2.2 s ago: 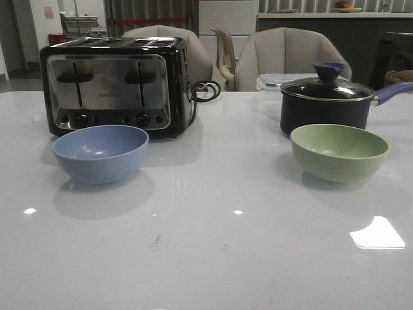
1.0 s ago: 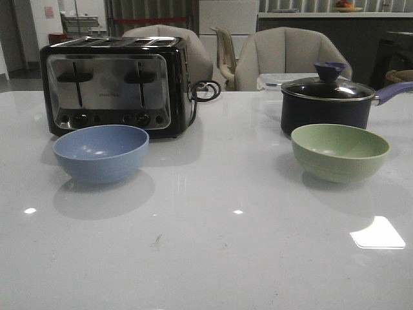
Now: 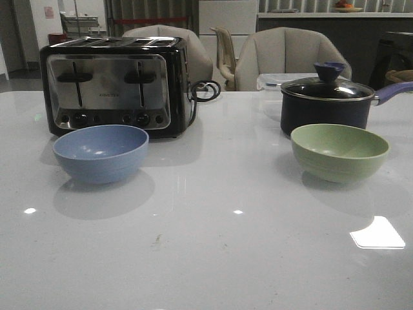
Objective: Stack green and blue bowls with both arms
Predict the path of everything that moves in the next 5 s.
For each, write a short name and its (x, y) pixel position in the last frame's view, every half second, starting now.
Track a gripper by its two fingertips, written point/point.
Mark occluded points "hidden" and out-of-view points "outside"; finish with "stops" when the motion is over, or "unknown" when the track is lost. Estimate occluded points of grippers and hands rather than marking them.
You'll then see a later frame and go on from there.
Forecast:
green bowl: (339, 153) (339, 153) (339, 153) (339, 153) (338, 149) (332, 126) (263, 135) (214, 185) (216, 197) stops
robot's right gripper: outside outside outside (397, 104)/outside (365, 148)/(396, 152) (373, 144)/(386, 146) (276, 117)/(287, 114) (239, 179)/(250, 175) (239, 146)/(260, 139) (297, 0)/(324, 1) outside

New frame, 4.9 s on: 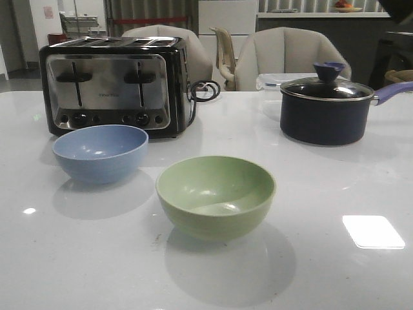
blue bowl: (101, 154) (101, 154) (101, 154) (101, 154) (99, 152) (108, 77) (180, 92) (214, 162) (214, 180) stops
robot's left gripper: outside outside (43, 116)/(79, 123) (54, 156)/(86, 161) (69, 157)/(78, 158) (70, 52)/(78, 54) (160, 86)/(169, 87) (181, 163)/(189, 164) (170, 163)/(200, 167) (105, 15)/(140, 7) outside
robot's right gripper: (398, 20)/outside outside outside outside outside outside outside outside outside outside outside

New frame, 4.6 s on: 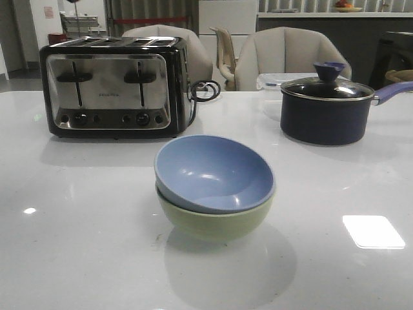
robot's left gripper: (71, 5)/outside outside outside outside outside outside outside outside outside stops

